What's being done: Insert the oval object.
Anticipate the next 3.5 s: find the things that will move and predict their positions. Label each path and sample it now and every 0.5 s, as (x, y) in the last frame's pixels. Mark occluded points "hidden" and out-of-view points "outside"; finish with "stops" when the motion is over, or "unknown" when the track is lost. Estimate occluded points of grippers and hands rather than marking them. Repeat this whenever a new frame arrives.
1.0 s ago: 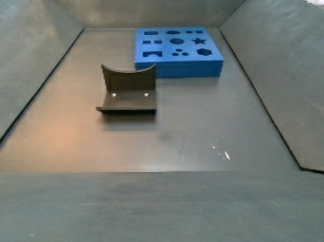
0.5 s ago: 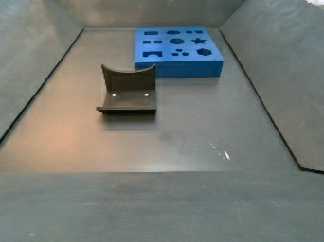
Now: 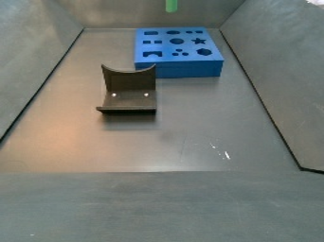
green oval peg: (172, 6) (172, 11) (173, 16) stops

